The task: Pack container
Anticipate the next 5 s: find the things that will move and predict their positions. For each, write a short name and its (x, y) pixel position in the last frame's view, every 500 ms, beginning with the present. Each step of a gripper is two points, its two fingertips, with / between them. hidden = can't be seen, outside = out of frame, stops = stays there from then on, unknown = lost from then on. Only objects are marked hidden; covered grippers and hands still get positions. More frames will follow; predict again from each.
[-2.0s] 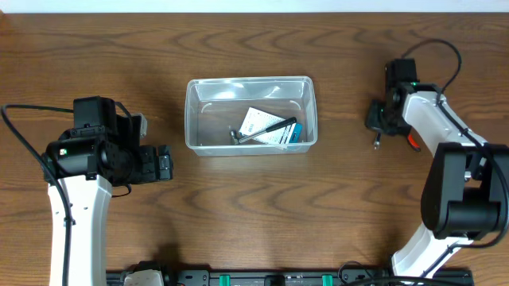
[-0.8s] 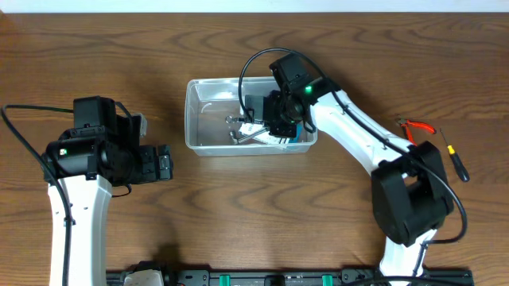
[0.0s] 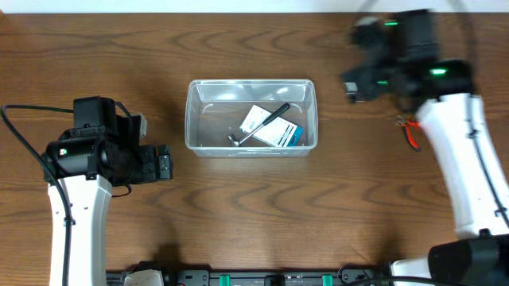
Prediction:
red-handled pliers: (414, 131) (414, 131) (414, 131) (414, 131) (414, 131) (414, 131) (414, 131) (406, 125) (357, 91) (255, 86) (234, 113)
robot's right gripper: (351, 83)/(392, 67) (397, 124)/(435, 117) (387, 143)/(416, 137) (393, 141)/(410, 137) (399, 140)/(417, 138) (400, 138)/(418, 137) (401, 138)/(410, 138) (402, 137)/(404, 137) (354, 77)/(356, 76) (258, 101)/(259, 100) (251, 120)/(257, 107)

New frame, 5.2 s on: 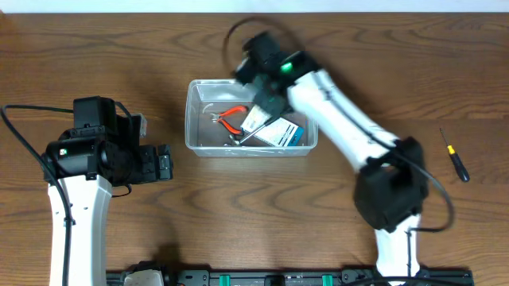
robot's right gripper: (270, 103)/(279, 91) (432, 86)/(452, 91) (445, 129)/(476, 143) (432, 152)/(471, 170) (468, 139)/(507, 152) (457, 145)/(499, 148) (453, 150)/(491, 152) (436, 165)/(470, 168) (440, 165)/(464, 167) (446, 166)/(458, 167) (450, 166)/(455, 166)

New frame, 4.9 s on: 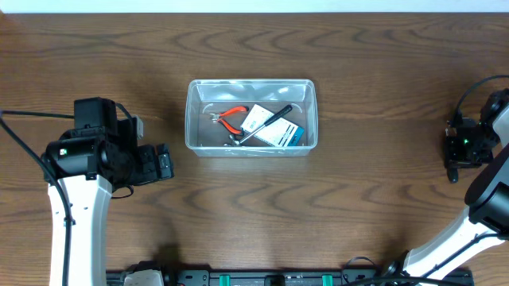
black and yellow screwdriver: (451, 158) (449, 148) (405, 101) (293, 68) (245, 100) (234, 126) (228, 142) stops
robot's left gripper: (128, 175)/(170, 167) (128, 175)/(170, 167) (128, 175)/(170, 167) (128, 175)/(170, 167) (128, 175)/(170, 167) (128, 175)/(170, 167) (82, 101)/(133, 93) (74, 107)/(133, 108) (77, 159)/(136, 157) (86, 185)/(143, 183) (95, 200)/(149, 200)
robot's right gripper: (449, 166)/(455, 166) (450, 164)/(455, 164) (423, 98)/(429, 97) (284, 81)/(286, 76) (260, 118)/(261, 113) (260, 118)/(261, 115) (336, 10)/outside (417, 26)/(471, 25) (406, 127)/(462, 128) (391, 180)/(439, 182) (389, 196)/(436, 197)

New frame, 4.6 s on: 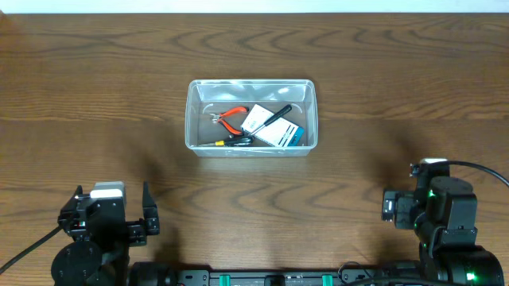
robot's left gripper: (88, 187)/(144, 185) (97, 203)/(150, 203) (98, 205)/(150, 205) (98, 205)/(150, 205) (98, 205)/(150, 205) (98, 205)/(150, 205) (98, 205)/(150, 205) (102, 198)/(155, 198) (129, 160)/(175, 162) (140, 160)/(183, 162) (146, 158)/(189, 164)
robot's right gripper: (389, 188)/(437, 189) (389, 196)/(437, 197) (396, 170)/(448, 173) (372, 156)/(420, 152) (369, 163)/(414, 158) (379, 159)/(423, 162) stops

